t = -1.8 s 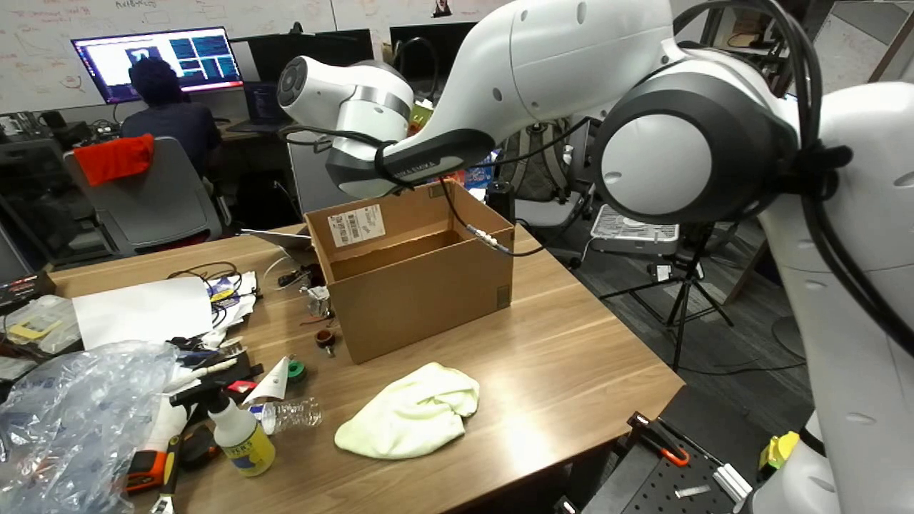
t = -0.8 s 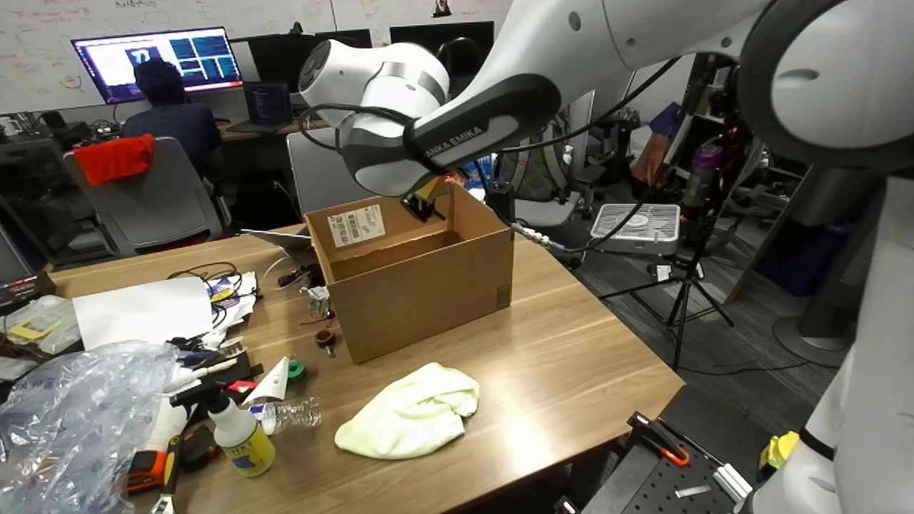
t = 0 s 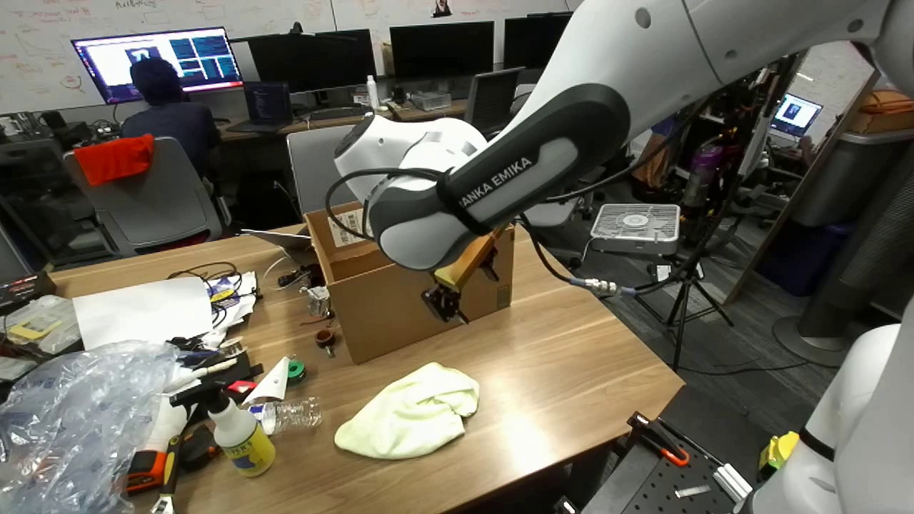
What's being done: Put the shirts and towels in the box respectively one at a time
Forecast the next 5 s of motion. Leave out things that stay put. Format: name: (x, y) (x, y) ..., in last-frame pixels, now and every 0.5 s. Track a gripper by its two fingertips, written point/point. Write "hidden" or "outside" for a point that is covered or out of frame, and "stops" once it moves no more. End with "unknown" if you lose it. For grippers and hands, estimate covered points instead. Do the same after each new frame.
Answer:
pale yellow towel: (410, 413) (410, 413) (410, 413) (410, 413) (410, 413) (410, 413) (410, 413) (410, 413) (410, 413) (417, 404) (424, 394)
gripper: (493, 277)/(467, 316) (470, 343)/(445, 384) (446, 378)/(423, 421) (439, 388)/(419, 429) (436, 373)/(419, 411) (432, 376)/(415, 412) (440, 386)/(424, 423) (438, 393)/(422, 429) (440, 394)/(423, 429) (448, 387)/(436, 409) (451, 385)/(449, 388)

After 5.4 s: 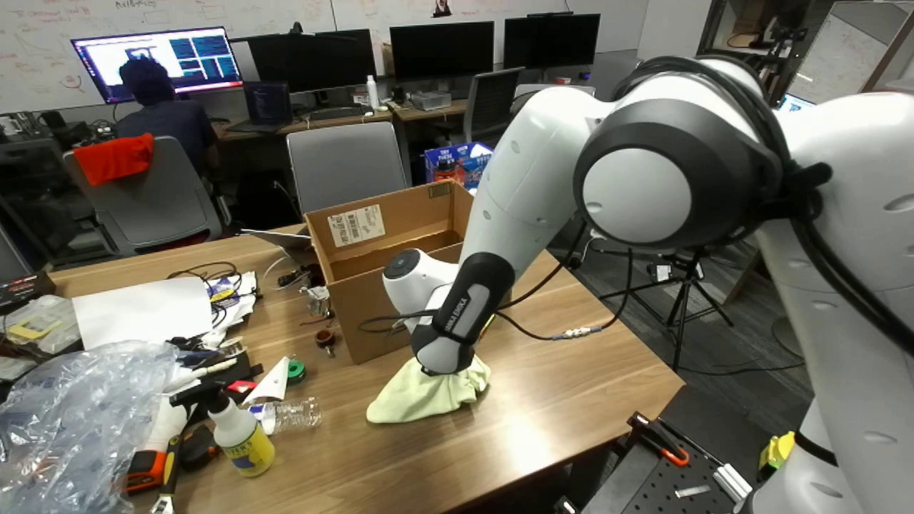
pale yellow towel: (430, 385) (445, 336) (450, 280) (443, 233) (430, 221) (417, 208) (411, 210) (416, 228) hidden hidden hidden
gripper: (454, 369)/(452, 371) (454, 317)/(452, 319) (454, 255)/(452, 258) (447, 205)/(445, 207) (437, 170)/(436, 172) (418, 169)/(416, 172) (410, 182)/(409, 184) (418, 197)/(417, 199) (426, 196)/(414, 216) (427, 185)/(406, 218) (441, 186)/(414, 218)

